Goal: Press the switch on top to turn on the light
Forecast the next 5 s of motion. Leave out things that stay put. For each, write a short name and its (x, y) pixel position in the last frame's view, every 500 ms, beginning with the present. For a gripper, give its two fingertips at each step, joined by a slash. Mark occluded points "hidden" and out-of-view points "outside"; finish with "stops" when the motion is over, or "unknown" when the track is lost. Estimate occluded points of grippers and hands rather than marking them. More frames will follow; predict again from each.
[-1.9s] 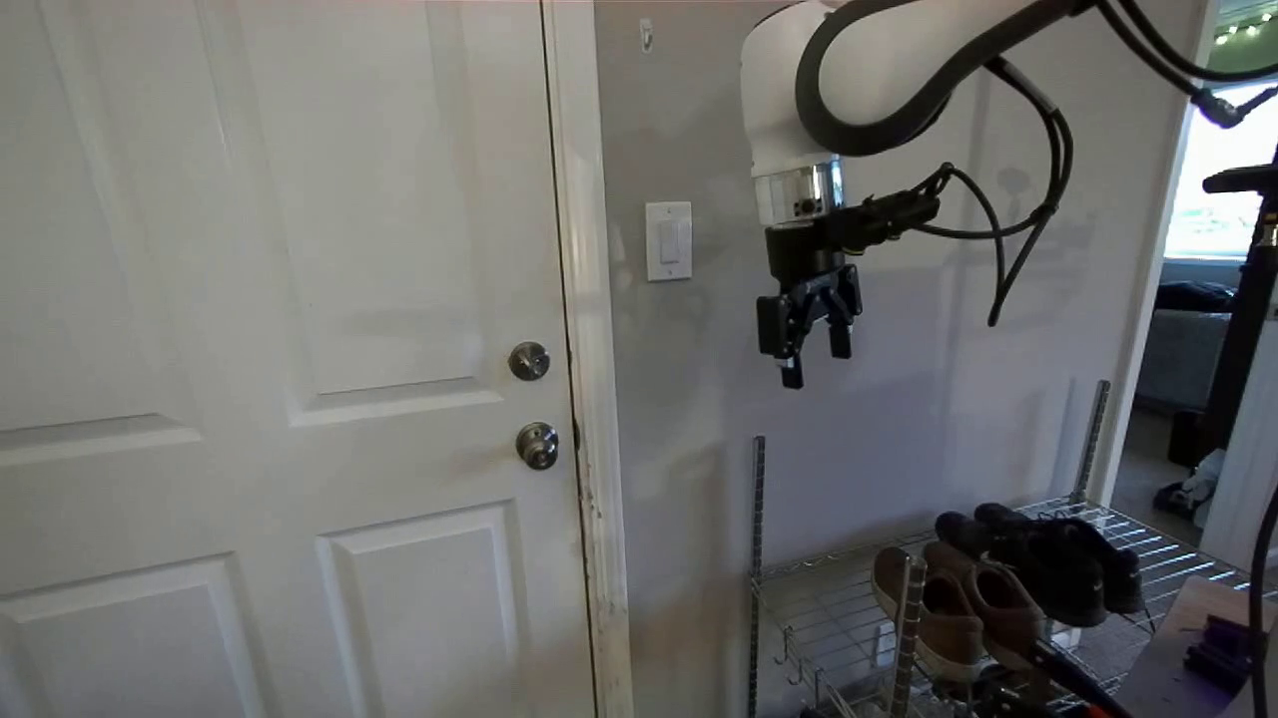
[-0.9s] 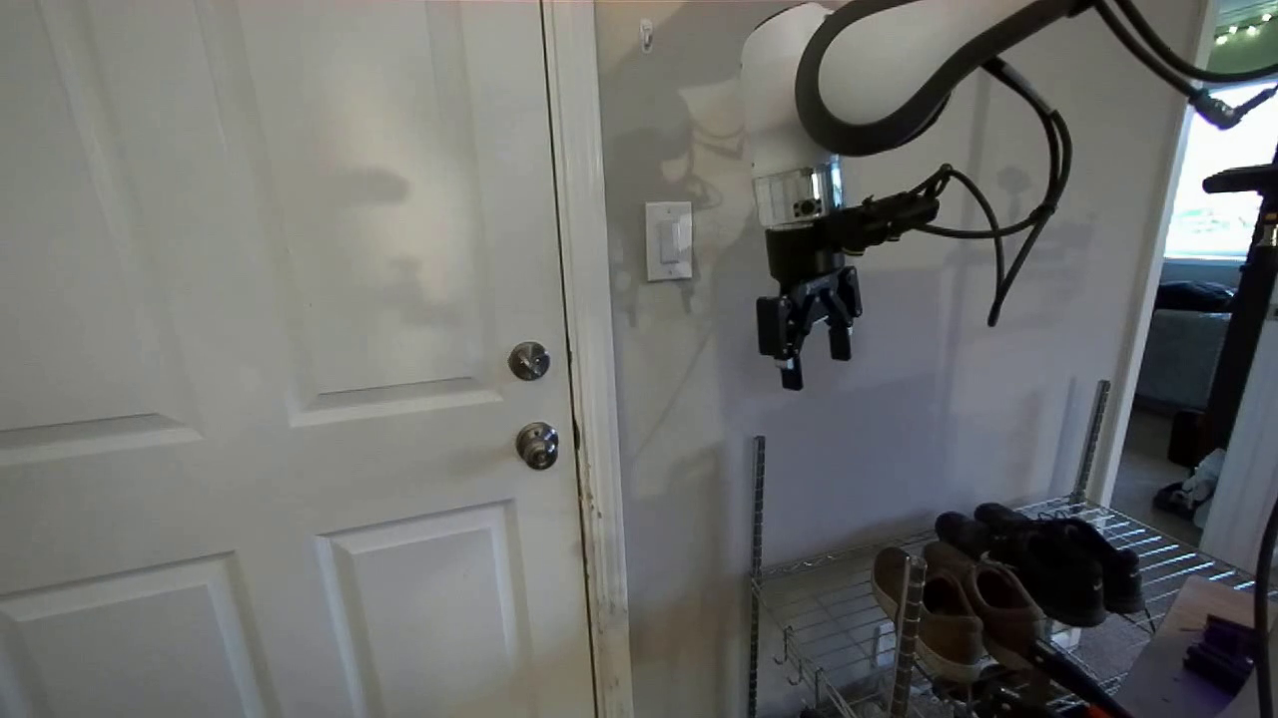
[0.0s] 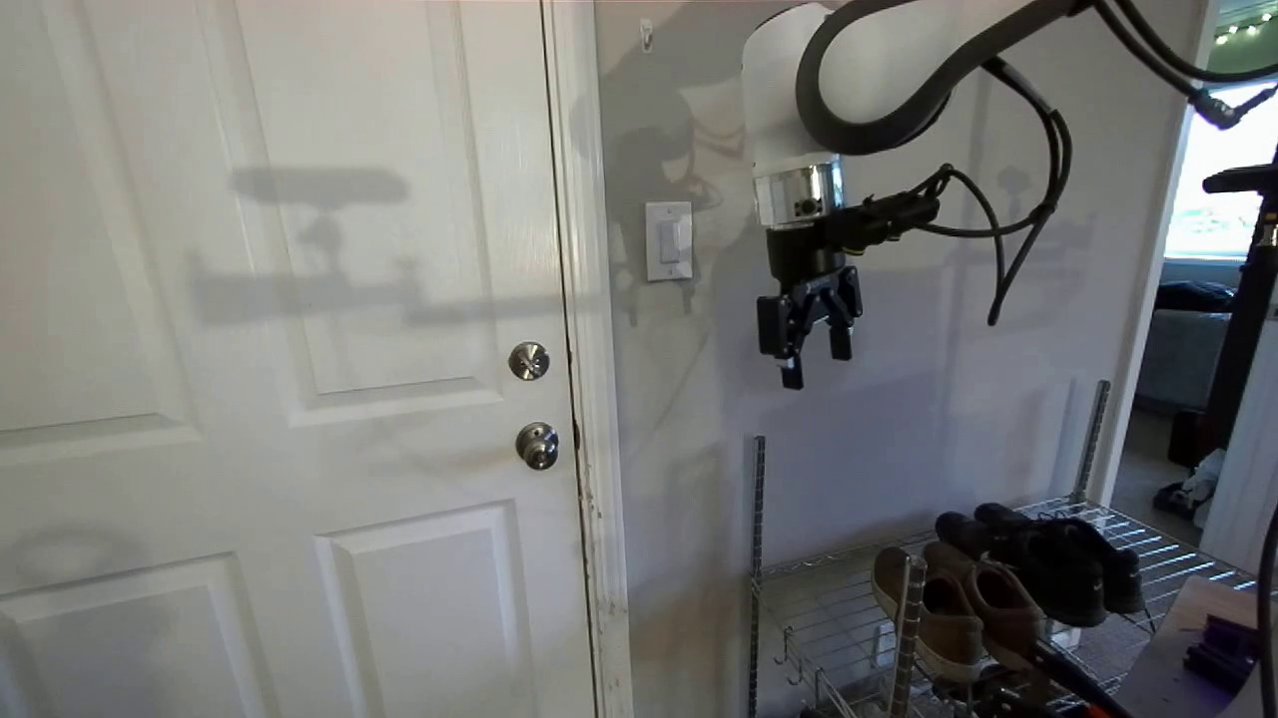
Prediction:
gripper: (842, 358)/(796, 385) (841, 358)/(795, 383) (790, 319)/(752, 349) (732, 269)/(701, 306) (715, 243)/(681, 281) (704, 240)/(657, 258) (712, 187)/(660, 194) (712, 177)/(660, 187) (712, 178)/(660, 187) (706, 116)/(651, 123) (709, 26)/(647, 30)

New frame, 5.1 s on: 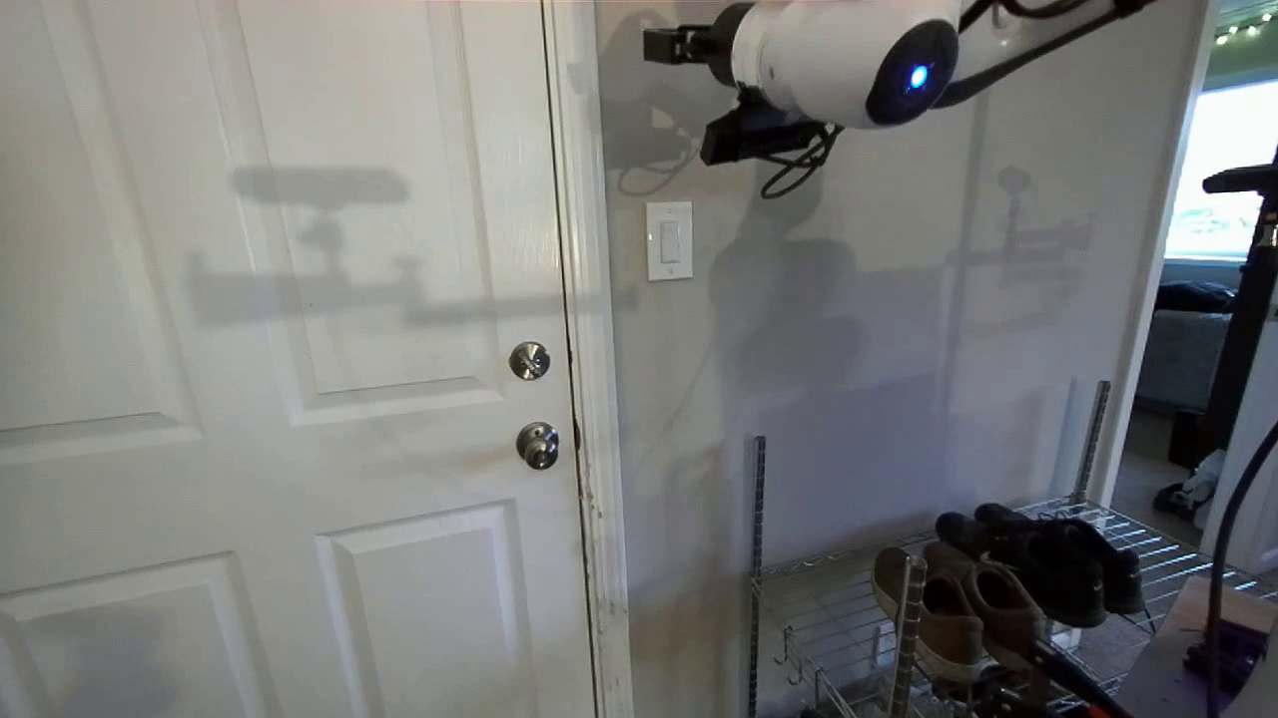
gripper: (712, 33)/(650, 37) (730, 70)/(669, 71) (725, 55)/(663, 53) (732, 64)/(670, 63) (734, 96)/(674, 97) (730, 113)/(671, 117) (735, 126)/(676, 131) (750, 147)/(692, 150) (756, 171)/(699, 175) (761, 187)/(703, 194) (761, 197)/(704, 206)

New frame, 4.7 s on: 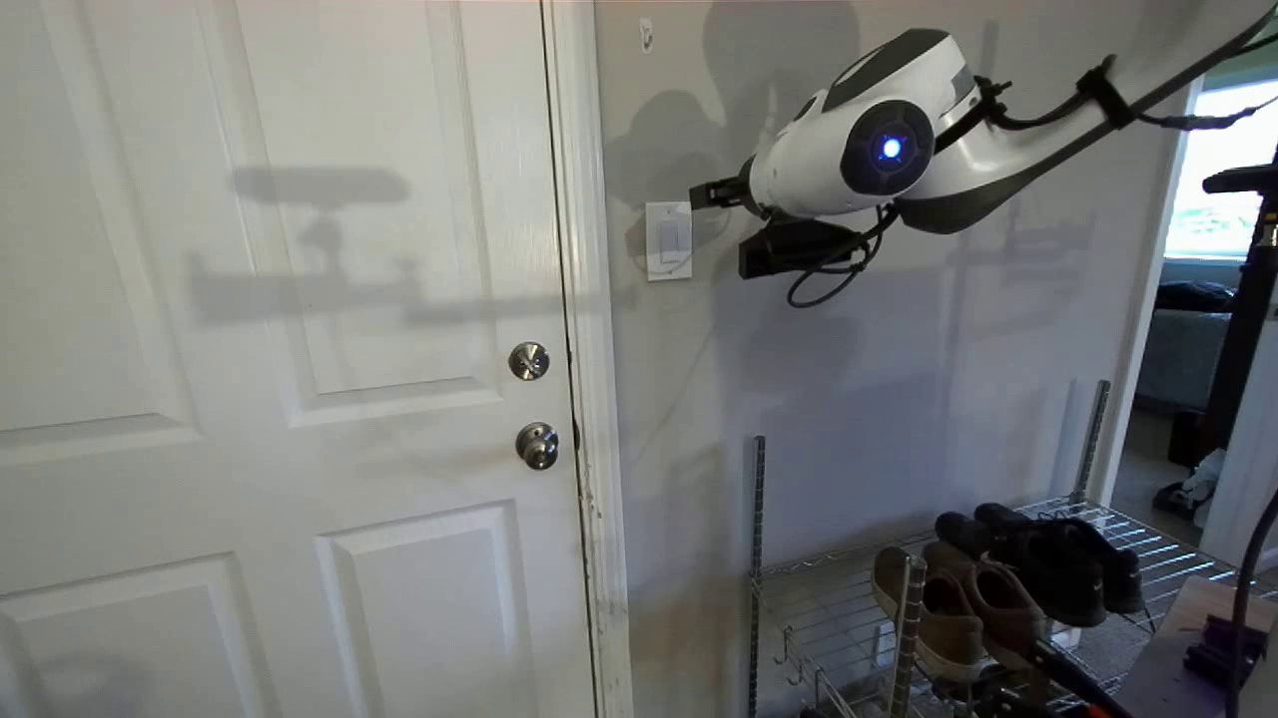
gripper: (760, 189)/(703, 197) (761, 202)/(704, 211) (757, 211)/(701, 221) (755, 218)/(699, 228) (748, 215)/(692, 226) (746, 224)/(692, 236) (743, 231)/(689, 243) (737, 228)/(684, 239) (733, 215)/(680, 225) stops

